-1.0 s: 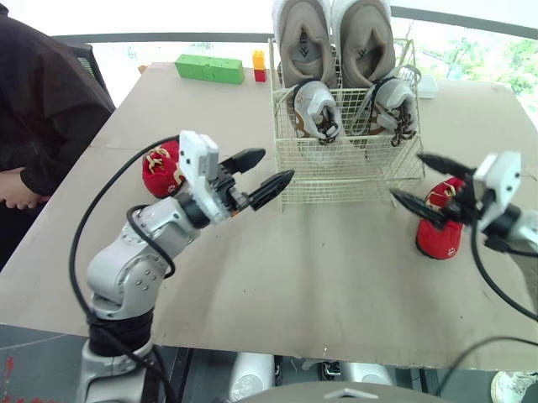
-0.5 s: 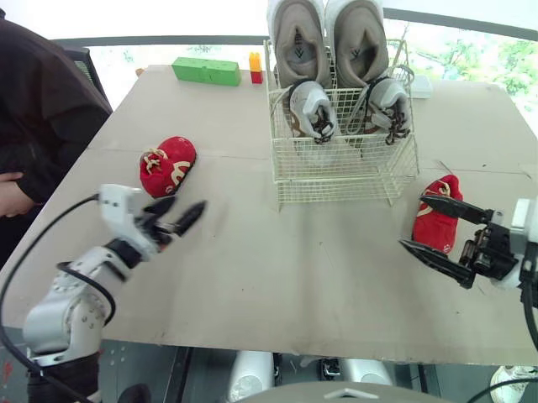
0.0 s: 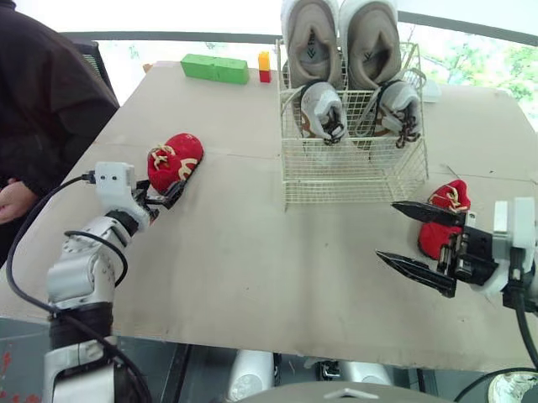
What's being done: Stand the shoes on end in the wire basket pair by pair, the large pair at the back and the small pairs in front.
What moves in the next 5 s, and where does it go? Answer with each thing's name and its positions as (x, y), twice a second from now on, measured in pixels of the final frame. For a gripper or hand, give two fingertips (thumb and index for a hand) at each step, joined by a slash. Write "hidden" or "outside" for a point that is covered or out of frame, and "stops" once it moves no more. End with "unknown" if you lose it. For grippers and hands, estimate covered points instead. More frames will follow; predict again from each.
small red shoe with yellow laces: (175, 163) (174, 157) (162, 3) (385, 80) (375, 139) (365, 139) (355, 139) (345, 139) (337, 136) (325, 116) (322, 158)
left gripper: (160, 179)/(185, 179) (160, 172)/(164, 173) outside (314, 96)/(324, 110) (317, 133)/(323, 151) (307, 137)/(312, 149) (296, 141)/(300, 147) (297, 141)/(301, 144) (314, 137)/(318, 139) (308, 115)/(315, 125) (304, 149)/(310, 167)
right gripper: (391, 204)/(376, 252) (395, 211)/(377, 259) (414, 54)/(370, 117) (420, 22)/(393, 99) (379, 112)/(369, 158) (376, 122)/(368, 153) (373, 132)/(368, 148) (370, 137)/(361, 149) (367, 137)/(346, 157) (408, 187)/(378, 237) (429, 192)/(396, 242)
human hand on the left: (13, 180)/(0, 217) (4, 179)/(0, 214) (0, 185)/(0, 210) (0, 186)/(0, 215) (0, 187)/(0, 215) (0, 193)/(1, 220) (0, 198)/(1, 225) (0, 203)/(2, 231) (0, 206)/(2, 237) (0, 198)/(4, 230) (2, 184)/(6, 208)

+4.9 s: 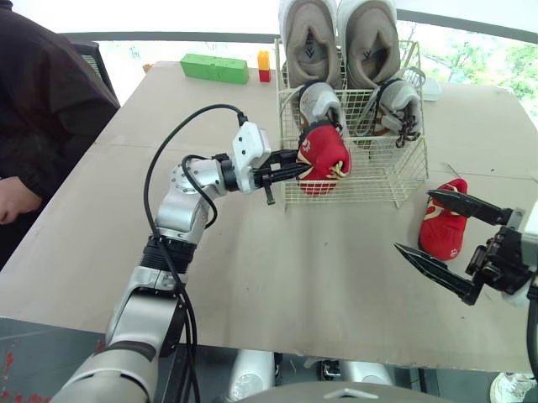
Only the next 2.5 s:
small red shoe with yellow laces: (444, 219) (444, 219) (444, 219) (458, 207) (430, 71) (393, 133)
left gripper: (309, 154)/(313, 166) (282, 132)/(299, 169) (309, 190)/(311, 236) (313, 201)/(316, 249) (312, 194)/(321, 238) (282, 189)/(299, 226)
right gripper: (427, 192)/(394, 244) (435, 192)/(402, 234) (446, 212)/(436, 220) (467, 204)/(463, 207) (450, 77)/(437, 81) (412, 142)/(398, 149)
human hand on the left: (0, 193)/(2, 222) (10, 148)/(22, 154) (17, 144)/(29, 149) (14, 148)/(27, 154) (10, 162)/(24, 199) (17, 168)/(24, 203)

